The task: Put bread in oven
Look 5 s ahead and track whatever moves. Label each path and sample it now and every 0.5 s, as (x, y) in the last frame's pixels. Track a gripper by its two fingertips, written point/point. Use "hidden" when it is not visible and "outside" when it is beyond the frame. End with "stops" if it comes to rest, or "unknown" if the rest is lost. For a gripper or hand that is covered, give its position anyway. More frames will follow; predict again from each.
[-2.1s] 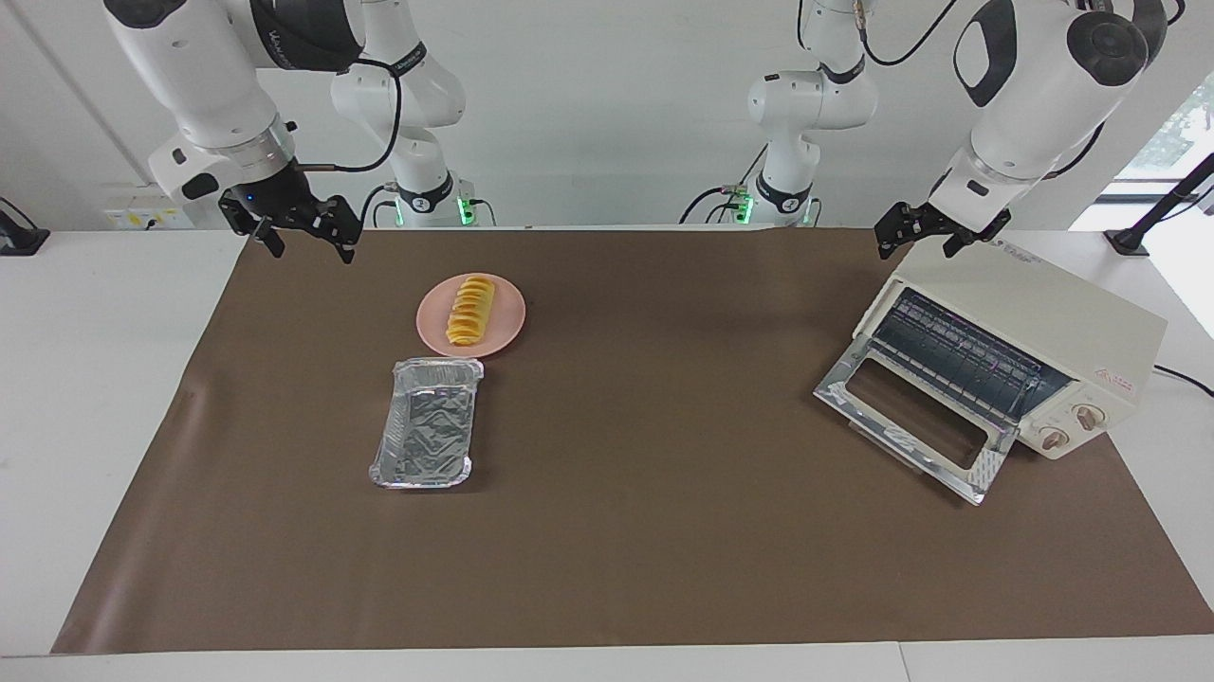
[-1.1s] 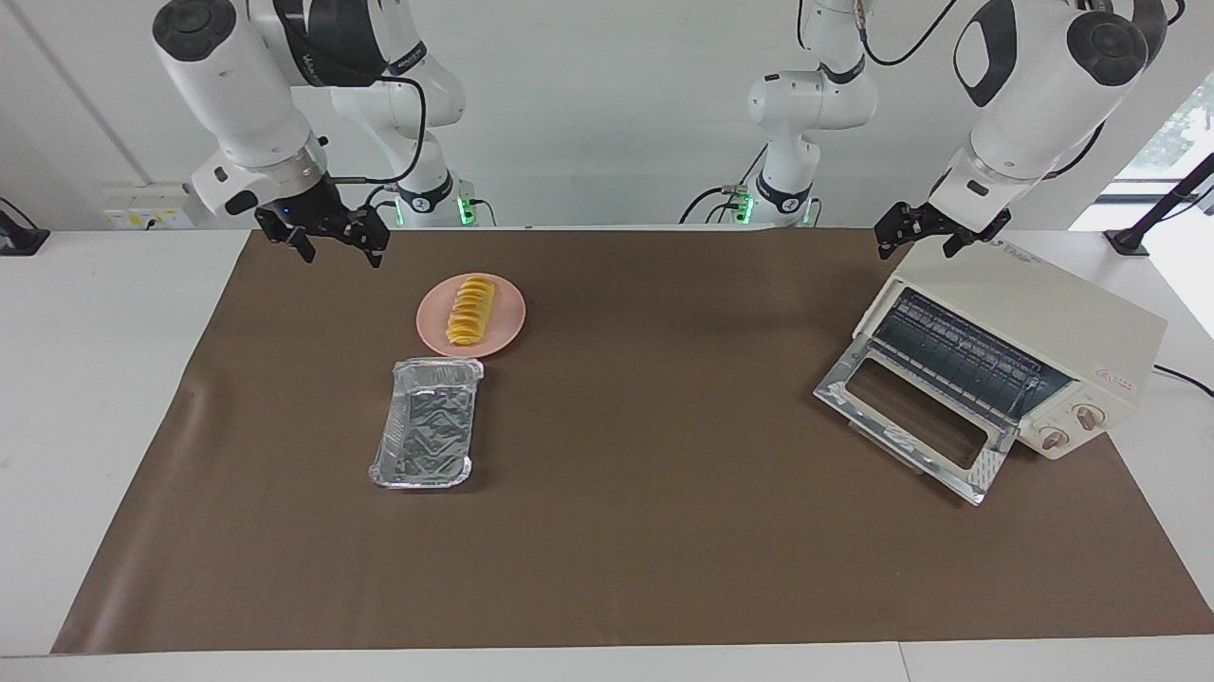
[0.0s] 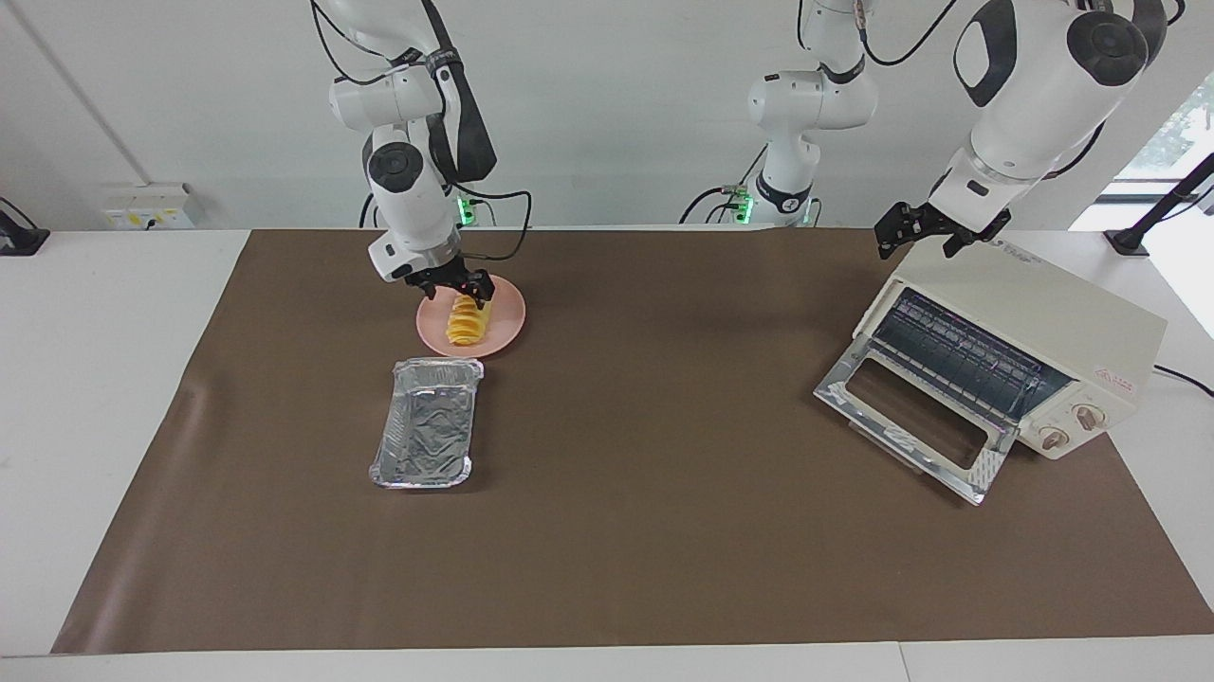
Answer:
yellow ridged bread: (470, 311) (470, 311) (467, 311) (465, 302) (454, 344) (438, 409) (431, 417) (435, 419) (446, 418) stops
robot's right gripper: (436, 298)/(481, 307) (446, 301)/(485, 310) (464, 308)/(471, 309) (464, 290)/(468, 291) (436, 361)/(441, 362) (436, 405)/(441, 405) (426, 408)/(431, 408) (435, 411)/(440, 411) (432, 412)/(456, 410) (379, 409)/(431, 409) (371, 408)/(423, 408)

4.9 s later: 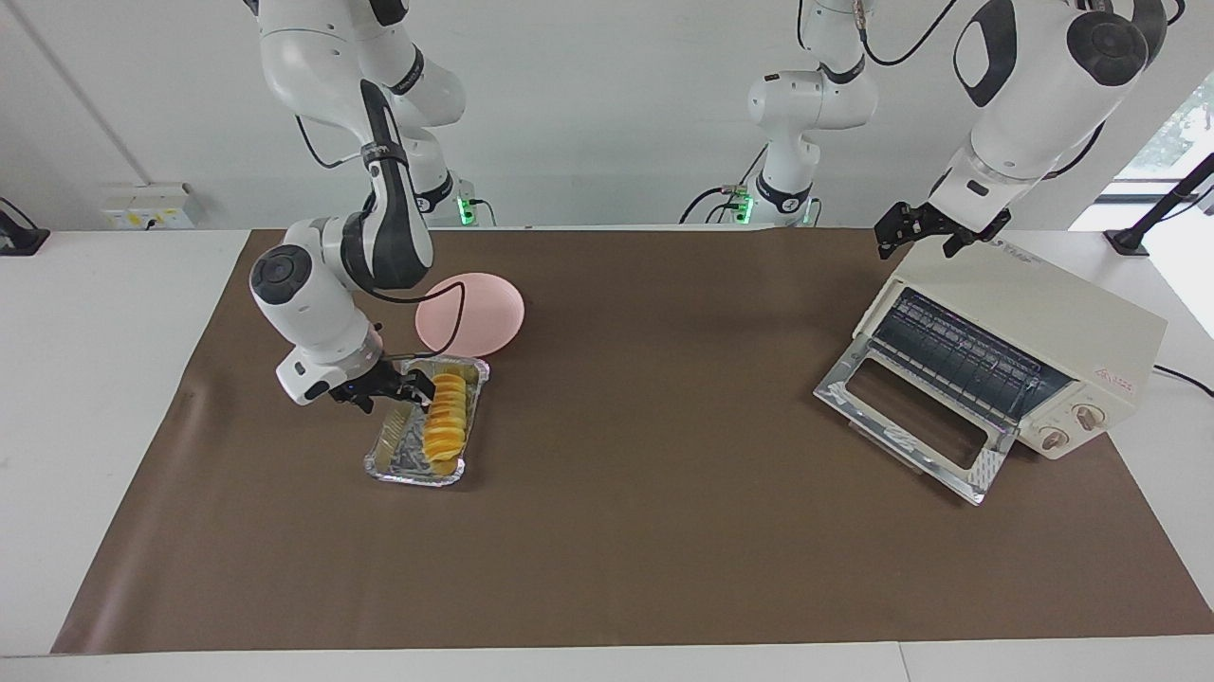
yellow ridged bread: (446, 417) (445, 417) (444, 417) (543, 414) (656, 407) (673, 424) stops
aluminium foil tray: (427, 421) (427, 420) (430, 419) (538, 414) (654, 408) (671, 426) stops
robot's right gripper: (371, 408)/(423, 409) (374, 405)/(413, 407) (401, 411)/(402, 411) (512, 402)/(513, 402) (624, 406)/(625, 406) (624, 417)/(630, 416) (557, 412)/(608, 413) (392, 338)/(460, 335) (265, 243)/(334, 248) (278, 272)/(345, 276) (263, 269)/(330, 275)

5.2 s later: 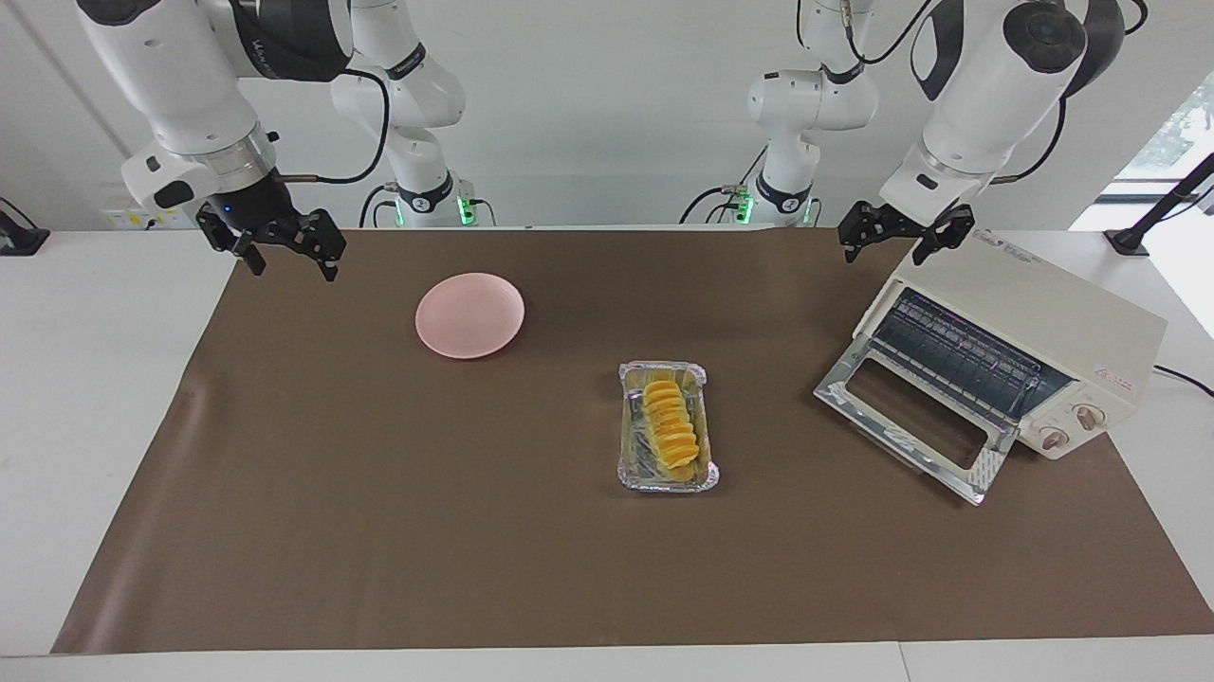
yellow ridged bread: (670, 424) (670, 424) (670, 424) (670, 424) (670, 424) (670, 424) (717, 422) (807, 411) (899, 390) (933, 375) (939, 358)
aluminium foil tray: (666, 426) (666, 426) (666, 426) (666, 426) (666, 426) (667, 426) (716, 424) (809, 414) (907, 397) (946, 383) (950, 365)
robot's left gripper: (846, 259)/(909, 260) (707, 287)/(769, 290) (603, 373)/(660, 374) (595, 399)/(646, 398) (604, 408)/(635, 406) (614, 410)/(627, 409) (637, 402)/(638, 402) (765, 409)/(766, 408) (860, 404)/(861, 403) (910, 396)/(911, 395) (910, 378)/(910, 378)

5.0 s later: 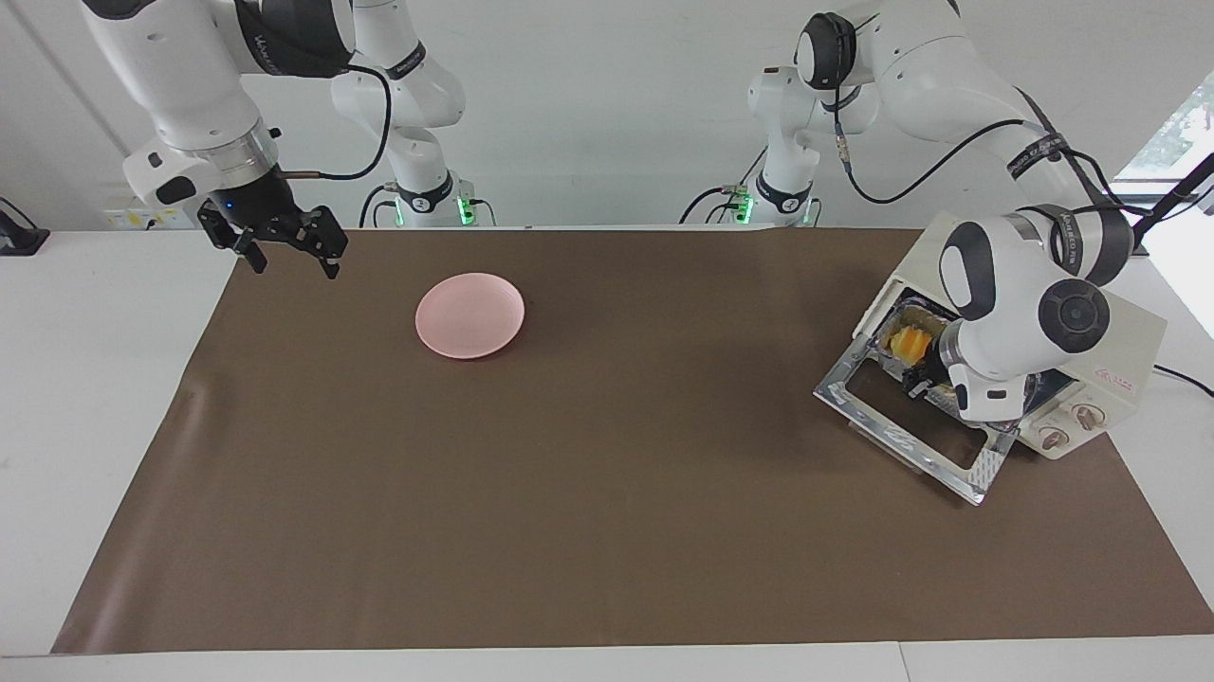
robot's left gripper: (910, 379)/(910, 378) (921, 369)/(922, 368) (925, 360)/(926, 359) (925, 364)/(929, 358) (919, 389)/(955, 356) (928, 386)/(983, 364) (942, 320)/(1006, 308) (942, 268)/(1007, 265) (930, 254)/(995, 257) (920, 242)/(985, 247) (911, 227)/(975, 231)

